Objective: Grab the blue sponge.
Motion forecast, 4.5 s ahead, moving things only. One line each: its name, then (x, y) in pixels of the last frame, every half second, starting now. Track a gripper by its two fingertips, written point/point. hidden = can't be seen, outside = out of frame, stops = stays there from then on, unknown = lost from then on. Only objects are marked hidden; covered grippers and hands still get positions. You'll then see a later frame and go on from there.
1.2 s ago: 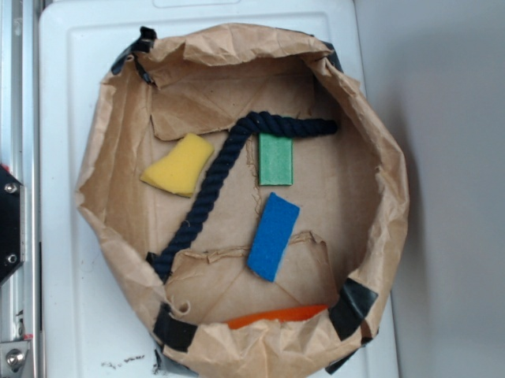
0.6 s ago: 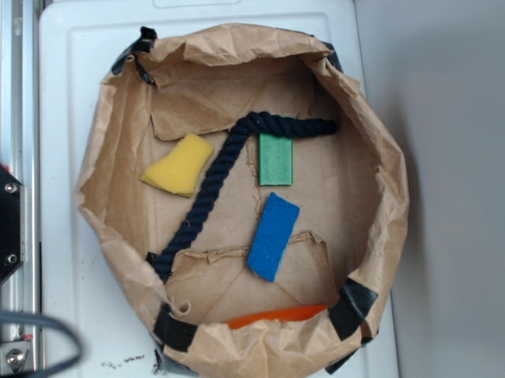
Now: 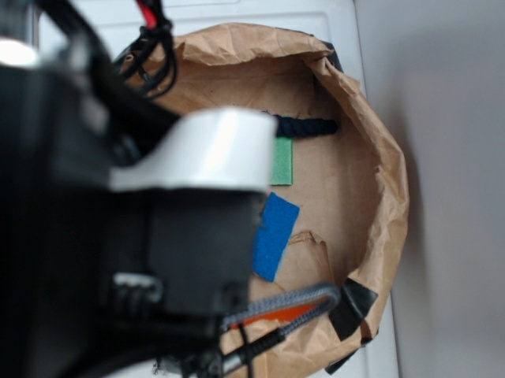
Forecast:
blue sponge: (273, 236) (273, 236) (273, 236) (273, 236) (273, 236) (273, 236) (273, 236) hidden hidden (282, 246)
black robot gripper: (99, 291)/(197, 362) (116, 252)/(216, 330) (144, 205)/(249, 282) (174, 206)/(283, 273) (201, 214)/(309, 274) (202, 216)/(299, 267) (224, 237)/(303, 271) (246, 251)/(314, 277) (249, 244)/(308, 270) (251, 238)/(304, 264)

